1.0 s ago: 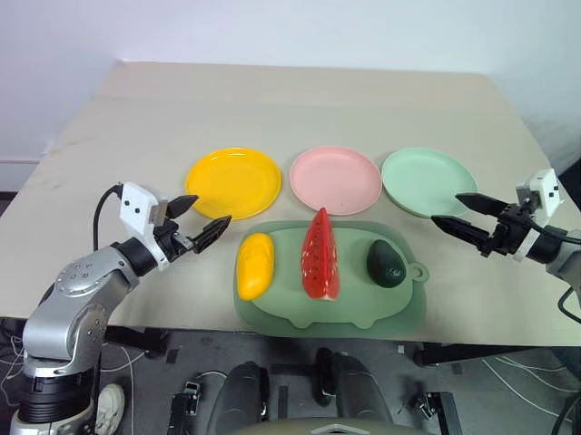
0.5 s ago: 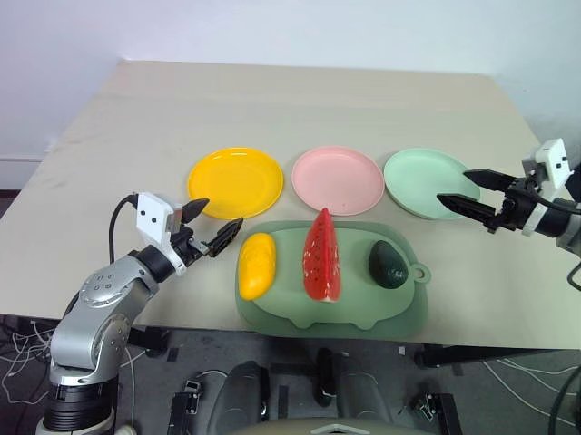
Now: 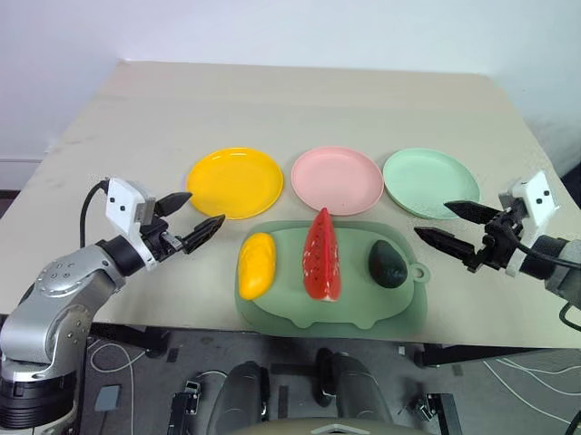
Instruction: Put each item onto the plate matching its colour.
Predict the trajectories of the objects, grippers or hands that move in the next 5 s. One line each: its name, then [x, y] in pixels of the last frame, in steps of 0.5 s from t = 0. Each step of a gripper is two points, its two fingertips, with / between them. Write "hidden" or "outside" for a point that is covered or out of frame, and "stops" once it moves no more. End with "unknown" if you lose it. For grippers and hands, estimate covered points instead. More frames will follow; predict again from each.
dark green avocado: [388, 265] [388, 265] [386, 264] [394, 239] [419, 183] [429, 180] hidden [430, 184] [430, 184] hidden [430, 184]
red watermelon slice: [320, 258] [320, 258] [320, 258] [320, 258] [320, 258] [320, 258] [320, 258] [342, 268] [353, 217] [349, 180] [341, 174]
left gripper: [192, 193]/[225, 216] [210, 194]/[239, 216] [222, 194]/[251, 220] [234, 196]/[261, 226] [235, 196]/[263, 226] [238, 202]/[267, 232] [209, 198]/[238, 225] [208, 193]/[238, 218] [217, 195]/[246, 221] [219, 200]/[249, 226] [218, 207]/[250, 232]
right gripper: [443, 204]/[413, 228] [427, 238]/[393, 260] [399, 250]/[372, 269] [395, 231]/[378, 252] [418, 176]/[404, 195] [422, 168]/[411, 185] [365, 180]/[338, 204] [341, 237]/[320, 264] [352, 189]/[332, 217] [364, 138]/[342, 171] [373, 113]/[347, 150]

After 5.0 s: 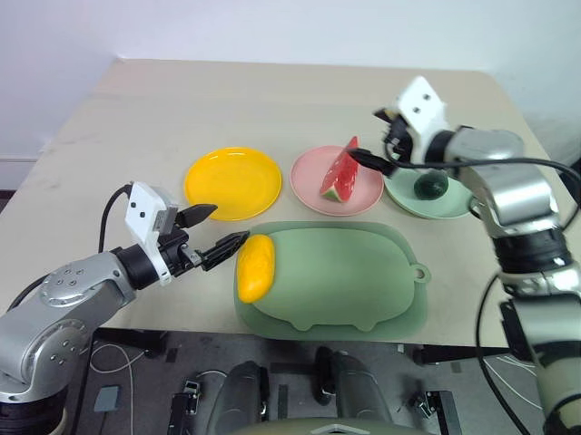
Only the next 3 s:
yellow mango: [256, 266] [256, 266] [265, 266] [242, 233] [215, 179] [212, 178] [210, 177]
left gripper: [218, 207]/[250, 232] [226, 227]/[256, 255] [259, 242]/[286, 268] [233, 216]/[260, 233] [209, 169]/[232, 178] [177, 184]/[210, 198] [154, 223]/[194, 238]
right gripper: [373, 113]/[347, 150] [356, 225]/[345, 269] [342, 223]/[326, 265] [344, 214]/[327, 255] [349, 208]/[329, 245] [381, 198]/[359, 229] [422, 202]/[399, 226]

